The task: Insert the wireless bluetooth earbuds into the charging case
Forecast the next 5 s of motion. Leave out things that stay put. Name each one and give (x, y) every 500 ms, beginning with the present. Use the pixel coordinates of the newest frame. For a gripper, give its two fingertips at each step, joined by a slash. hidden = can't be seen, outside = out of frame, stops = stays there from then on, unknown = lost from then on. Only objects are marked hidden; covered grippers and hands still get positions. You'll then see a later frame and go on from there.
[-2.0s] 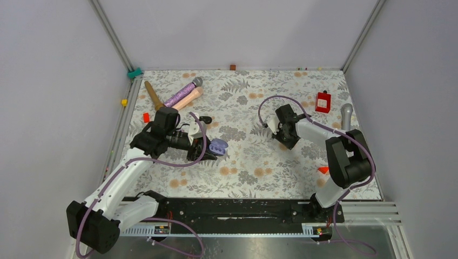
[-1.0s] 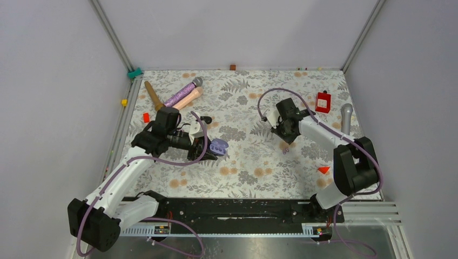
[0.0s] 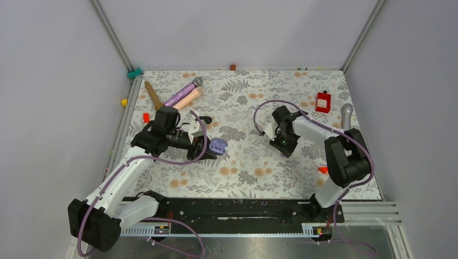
robot's right gripper: (287, 157)/(288, 155) (285, 143)/(286, 140) (288, 152)/(289, 149) (283, 162)/(284, 160) (286, 170)/(286, 168) (280, 175)/(281, 173) (279, 172)/(279, 170) (278, 168)/(278, 165) (276, 159)/(276, 157) (280, 158)/(281, 154) (282, 159)/(283, 155)

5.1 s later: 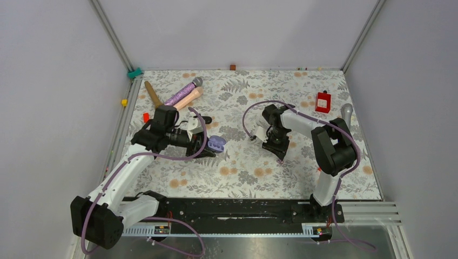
robot's right gripper: (282, 159)/(283, 156) (282, 161)/(284, 156) (282, 161)/(283, 157) (281, 164)/(283, 160) (280, 156)/(282, 153) (283, 160)/(285, 159) (280, 165)/(281, 164) (274, 166)/(276, 164) (273, 167)/(278, 156) (278, 173)/(280, 162) (275, 173)/(276, 164)

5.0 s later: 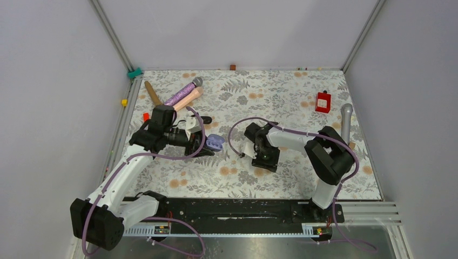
robot's right gripper: (274, 172)/(276, 164) (271, 167)/(271, 162) (241, 149)/(242, 144) (240, 158)/(241, 146) (242, 146)/(248, 127) (245, 140)/(250, 138) (243, 145)/(246, 145) (242, 150)/(246, 151) (240, 150)/(244, 151) (239, 150)/(243, 151) (237, 150)/(240, 151)

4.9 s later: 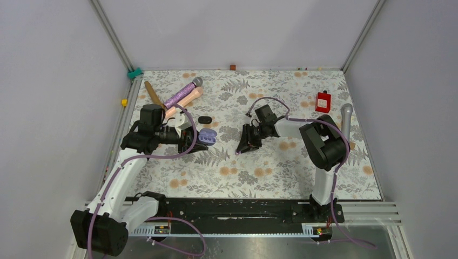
lavender earbud charging case: (207, 137) (207, 137) (207, 137) (207, 137) (208, 137) (211, 141) (214, 145) stops
small purple earbud: (237, 153) (236, 153) (235, 153) (239, 144) (247, 120) (239, 130) (230, 143) (223, 152) (221, 150) (219, 150) hidden
robot's left gripper: (208, 141)/(209, 147) (208, 141)/(209, 147) (208, 141)/(209, 147) (208, 141)/(209, 147) (210, 142)/(210, 148) (212, 144)/(212, 150) (216, 152)/(215, 158) stops
robot's right gripper: (237, 150)/(241, 151) (236, 150)/(239, 151) (237, 151)/(238, 151) (238, 144)/(238, 144) (250, 118)/(250, 118) (237, 134)/(237, 134) (228, 148)/(228, 148) (225, 151)/(225, 151) (224, 149)/(224, 149) (222, 151)/(222, 151) (221, 156)/(221, 150)

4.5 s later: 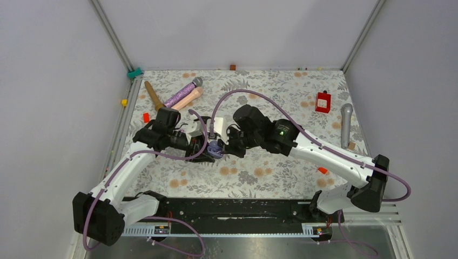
lavender earbud charging case: (215, 149) (215, 149) (215, 150) (205, 143) (186, 133) (183, 133) stops
small purple earbud: (219, 150) hidden (218, 151) (208, 145) (189, 136) (186, 136) stops
robot's left gripper: (216, 154)/(215, 160) (216, 154)/(215, 160) (216, 154)/(215, 160) (205, 146)/(205, 152) (187, 136)/(188, 142) (185, 137)/(187, 143) stops
robot's right gripper: (222, 152)/(222, 152) (221, 157)/(222, 149) (226, 157)/(227, 139) (225, 110)/(238, 93) (192, 110)/(204, 99) (177, 123)/(189, 116) (173, 120)/(187, 117) (174, 124)/(186, 125) (173, 129)/(184, 129) (177, 131)/(184, 130) (180, 132)/(184, 132)

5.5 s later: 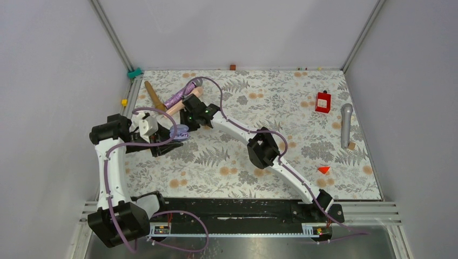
lavender earbud charging case: (179, 132) (179, 131) (179, 130) (193, 129) (208, 138) (209, 135) (205, 138) (200, 140) stops
small purple earbud: (182, 135) (182, 133) (182, 132) (195, 133) (209, 142) (211, 138) (207, 141) (203, 143) stops
small purple earbud: hidden (193, 127) (232, 137) (249, 143) stops
robot's left gripper: (181, 136)/(183, 142) (181, 134)/(183, 141) (182, 133)/(183, 138) (196, 135)/(196, 140) (209, 145)/(207, 150) (209, 140)/(209, 146) (200, 147)/(201, 154) stops
robot's right gripper: (180, 132)/(183, 132) (185, 127)/(188, 126) (234, 134)/(237, 133) (251, 141)/(254, 140) (251, 140)/(258, 137) (257, 129)/(266, 120) (249, 119)/(258, 111) (255, 128)/(264, 119) (252, 134)/(260, 124) (253, 137)/(260, 127) (252, 143)/(257, 132)

